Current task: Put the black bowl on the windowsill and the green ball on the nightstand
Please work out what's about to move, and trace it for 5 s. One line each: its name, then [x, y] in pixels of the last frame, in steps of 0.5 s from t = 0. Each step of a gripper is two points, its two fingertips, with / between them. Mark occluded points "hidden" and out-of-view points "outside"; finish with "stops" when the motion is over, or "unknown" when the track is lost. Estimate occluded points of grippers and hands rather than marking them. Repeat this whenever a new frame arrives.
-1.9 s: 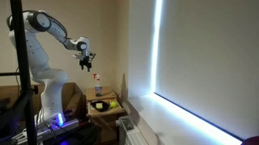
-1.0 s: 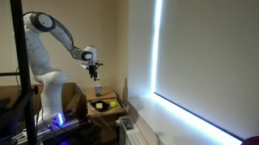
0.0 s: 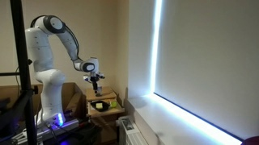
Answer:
black bowl: [100, 106] [100, 106] [100, 106] [100, 106] [100, 106] [100, 106] [99, 106] [99, 105] [104, 97] [114, 86] [126, 84]
yellow sponge: [99, 106] [99, 106] [99, 106] [99, 106] [100, 106] [100, 106] [101, 105] [102, 102] [107, 94] [118, 83] [129, 81]
gripper: [96, 93]/[95, 90] [96, 99]/[96, 96] [95, 99]/[96, 95] [95, 108]/[97, 104] [95, 112]/[98, 107] [97, 111]/[98, 108] [99, 110]/[100, 109] [100, 108]/[100, 107] [104, 99]/[104, 99] [116, 89]/[116, 88] [122, 87]/[122, 87]

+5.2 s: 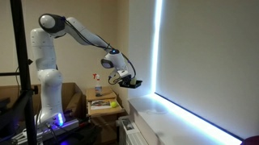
black bowl: [131, 84] [141, 94] [146, 104] [159, 113] [163, 116] stops
yellow sponge: [133, 81] [144, 90] [147, 102] [159, 111] [163, 115] [164, 118] stops
gripper: [130, 87]/[130, 87] [140, 97]/[140, 96] [140, 106]/[141, 106] [151, 116]/[152, 116] [154, 123]/[156, 121] [148, 106]/[155, 101] [129, 94]/[135, 88] [119, 95]/[125, 90] [105, 98]/[110, 94] [105, 100]/[109, 96] [111, 101]/[114, 97]

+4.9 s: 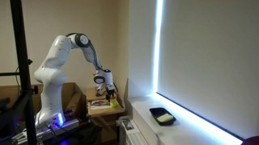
green tennis ball: [114, 104] [114, 104] [114, 104] [114, 104] [114, 104] [114, 103] [113, 102] [108, 91] [108, 89] [108, 88] [108, 90]
gripper: [109, 102]/[113, 97] [112, 102]/[115, 97] [114, 105]/[117, 100] [114, 107]/[118, 103] [112, 106]/[116, 102] [110, 106]/[113, 103] [110, 105]/[113, 102] [105, 92]/[107, 89] [106, 91]/[108, 88] [106, 90]/[109, 88] [106, 92]/[109, 90]

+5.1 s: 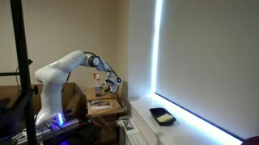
gripper: [105, 92]/[108, 90] [103, 95]/[106, 93] [104, 95]/[108, 93] [105, 96]/[109, 94] [109, 95]/[113, 94] [109, 98]/[114, 98] [110, 100]/[116, 99] [114, 114]/[121, 112] [113, 119]/[120, 117] [110, 117]/[116, 115] [108, 114]/[114, 113]

